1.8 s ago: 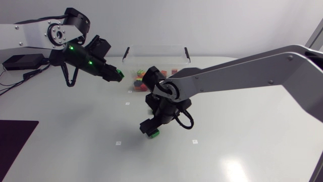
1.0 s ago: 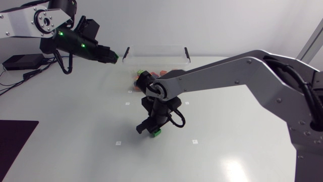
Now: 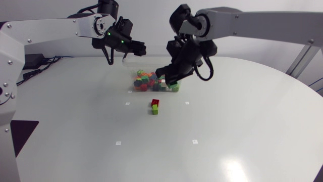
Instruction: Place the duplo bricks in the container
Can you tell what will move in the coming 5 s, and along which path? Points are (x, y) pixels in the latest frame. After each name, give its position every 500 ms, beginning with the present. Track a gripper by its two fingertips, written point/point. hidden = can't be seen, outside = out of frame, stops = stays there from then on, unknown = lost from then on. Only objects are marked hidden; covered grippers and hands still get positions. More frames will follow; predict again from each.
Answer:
green duplo brick: (145, 79) (148, 79) (149, 79) (149, 79) (151, 88) (151, 88) hidden hidden (151, 89) (150, 89) (152, 86)
green duplo brick: (173, 83) (172, 61) (169, 52) (164, 74) (167, 79) (167, 79) (167, 79) (167, 79) hidden hidden (170, 78)
red duplo brick: (155, 103) (155, 103) (155, 103) (155, 103) (155, 103) (155, 103) (155, 103) (152, 105) (148, 109) stops
robot's left gripper: (136, 53)/(147, 55) (134, 65)/(147, 77) (139, 87)/(145, 105) (147, 100)/(149, 119) (149, 106)/(150, 124) (153, 106)/(153, 125) (155, 105)/(156, 122) (155, 109)/(155, 120) (150, 112)/(149, 122) (145, 109)/(145, 119) (148, 102)/(149, 114)
robot's right gripper: (167, 86)/(173, 84) (169, 58)/(175, 57) (166, 54)/(172, 53) (162, 61)/(174, 60) (154, 51)/(171, 49) (167, 65)/(185, 65) (167, 88)/(184, 86) (163, 101)/(177, 94) (161, 111)/(172, 102) (159, 117)/(168, 107) (160, 121)/(169, 110)

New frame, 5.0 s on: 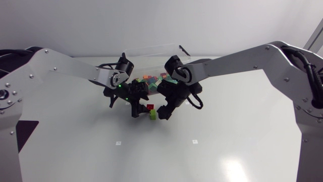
red duplo brick: (150, 108) (150, 108) (150, 109) (143, 114) (133, 110) (123, 107) (119, 106) (119, 106) (128, 83) (134, 61) (138, 53)
lime duplo brick: (153, 114) (153, 114) (155, 115) (155, 118) (155, 118) (155, 118) (155, 118) (156, 121) (165, 92) (162, 67) (160, 48)
robot's left gripper: (148, 102)/(149, 114) (148, 104)/(147, 117) (152, 108)/(151, 117) (144, 114)/(143, 121) (132, 108)/(133, 115) (123, 107)/(124, 115) (119, 106)/(121, 114) (119, 106)/(121, 114) (128, 84)/(131, 91) (135, 57)/(140, 62) (136, 48)/(142, 51)
robot's right gripper: (160, 121)/(169, 110) (160, 121)/(168, 110) (161, 123)/(169, 112) (159, 124)/(165, 111) (158, 123)/(158, 105) (160, 127)/(154, 110) (158, 129)/(152, 116) (158, 125)/(155, 120) (164, 96)/(164, 90) (161, 72)/(163, 67) (159, 44)/(163, 40)

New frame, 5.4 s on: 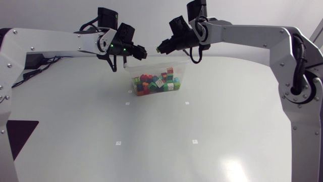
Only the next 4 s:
lime duplo brick: (159, 50) (166, 77) (169, 78) stops
robot's left gripper: (139, 50)/(147, 54) (132, 43)/(148, 50) (105, 43)/(123, 52) (74, 52)/(95, 61) (50, 62)/(75, 70) (40, 73)/(68, 82) (34, 88)/(63, 94) (35, 100)/(64, 104) (41, 112)/(69, 114)
robot's right gripper: (158, 50)/(163, 47) (156, 49)/(169, 43) (186, 41)/(205, 34) (217, 50)/(241, 42) (241, 65)/(269, 57) (255, 77)/(287, 70) (265, 93)/(300, 87) (259, 105)/(292, 102) (251, 114)/(280, 113)

